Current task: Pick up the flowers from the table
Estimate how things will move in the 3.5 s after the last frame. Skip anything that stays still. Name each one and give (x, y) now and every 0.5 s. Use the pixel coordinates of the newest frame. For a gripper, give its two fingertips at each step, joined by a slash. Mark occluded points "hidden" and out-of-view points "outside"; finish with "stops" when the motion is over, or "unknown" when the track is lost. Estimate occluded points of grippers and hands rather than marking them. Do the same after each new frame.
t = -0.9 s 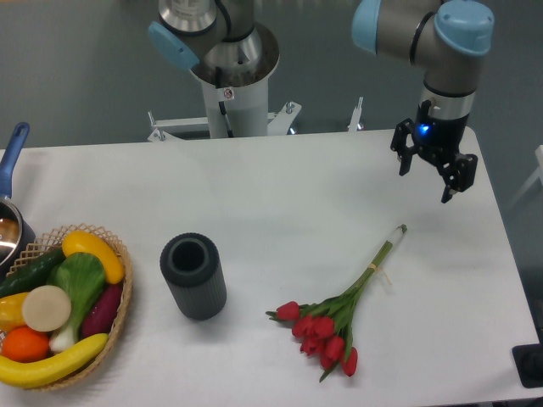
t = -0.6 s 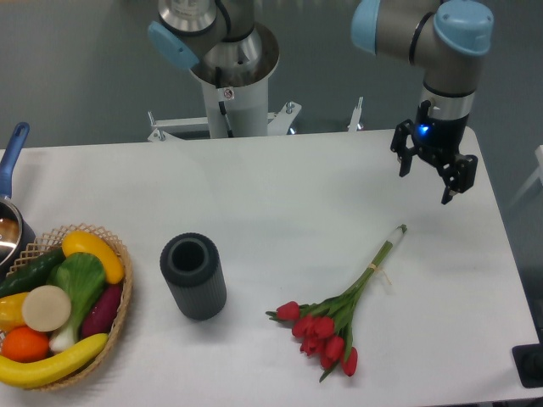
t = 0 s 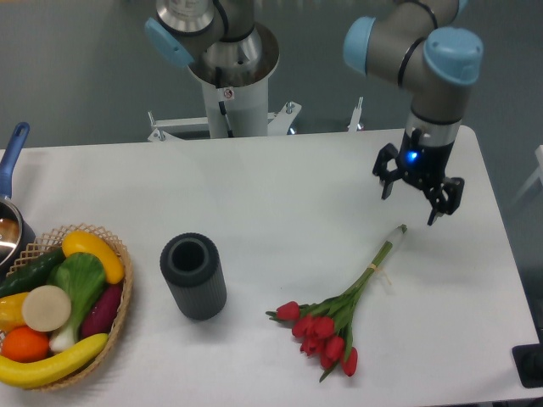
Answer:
gripper: (430, 220)/(387, 197) (401, 263)/(357, 241) (391, 285)/(346, 267) (377, 312)/(335, 291) (368, 306)/(328, 282) (362, 304)/(330, 286) (351, 300)/(340, 293) (356, 292)/(348, 287)

